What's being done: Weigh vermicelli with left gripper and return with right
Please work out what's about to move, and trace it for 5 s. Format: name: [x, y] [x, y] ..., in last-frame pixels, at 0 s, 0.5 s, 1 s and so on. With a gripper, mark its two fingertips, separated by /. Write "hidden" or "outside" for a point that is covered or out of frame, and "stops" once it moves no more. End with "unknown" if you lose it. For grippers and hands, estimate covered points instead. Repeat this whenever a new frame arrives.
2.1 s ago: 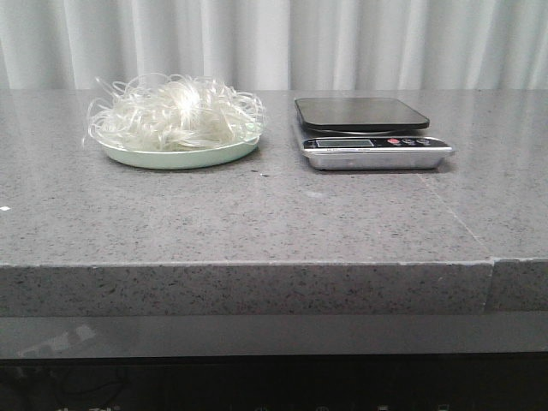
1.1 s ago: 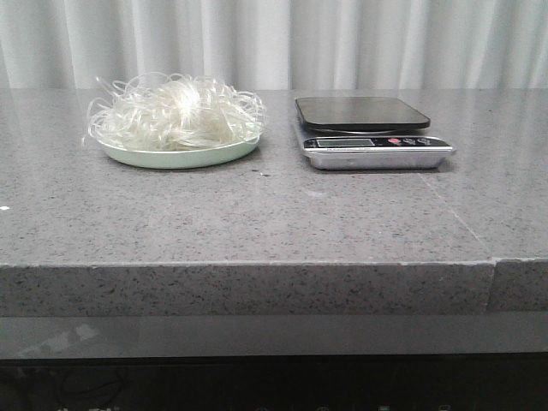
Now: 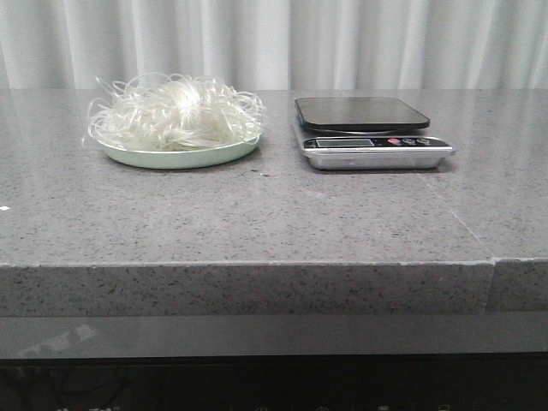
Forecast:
white vermicelli bundle: [176, 116] [176, 116] [176, 116] [176, 116] [176, 116] [176, 119] [190, 108] [273, 52] [345, 15] [353, 82] [353, 82]
left gripper: outside outside outside [24, 2]/[99, 6] [136, 72]/[198, 81] [165, 100]/[210, 112] [166, 98]/[200, 104] outside outside [336, 45]/[372, 50] outside

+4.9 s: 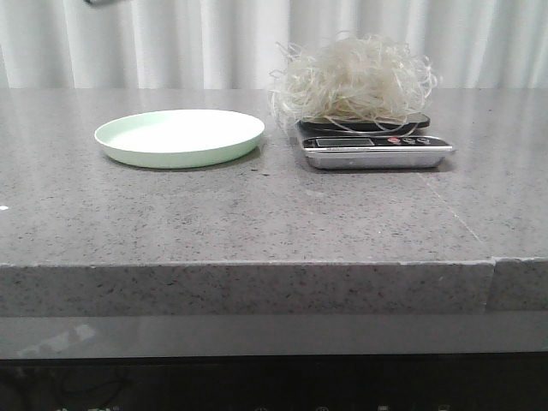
white vermicelli bundle: [353, 82] [353, 82] [353, 82] [353, 82] [353, 82] [353, 82] [353, 82] [353, 86] [346, 48] [319, 3] [200, 24]
right gripper: outside outside outside outside outside [395, 1]/[462, 3] [340, 32]/[398, 32] [341, 62]/[378, 57] outside outside outside

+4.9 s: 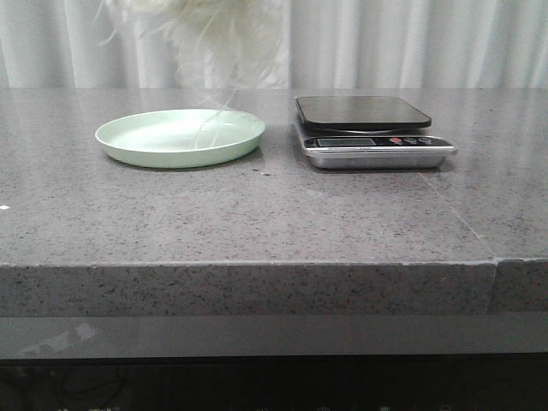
white vermicelli bundle: [202, 13] [183, 104] [182, 109] [181, 113] stops

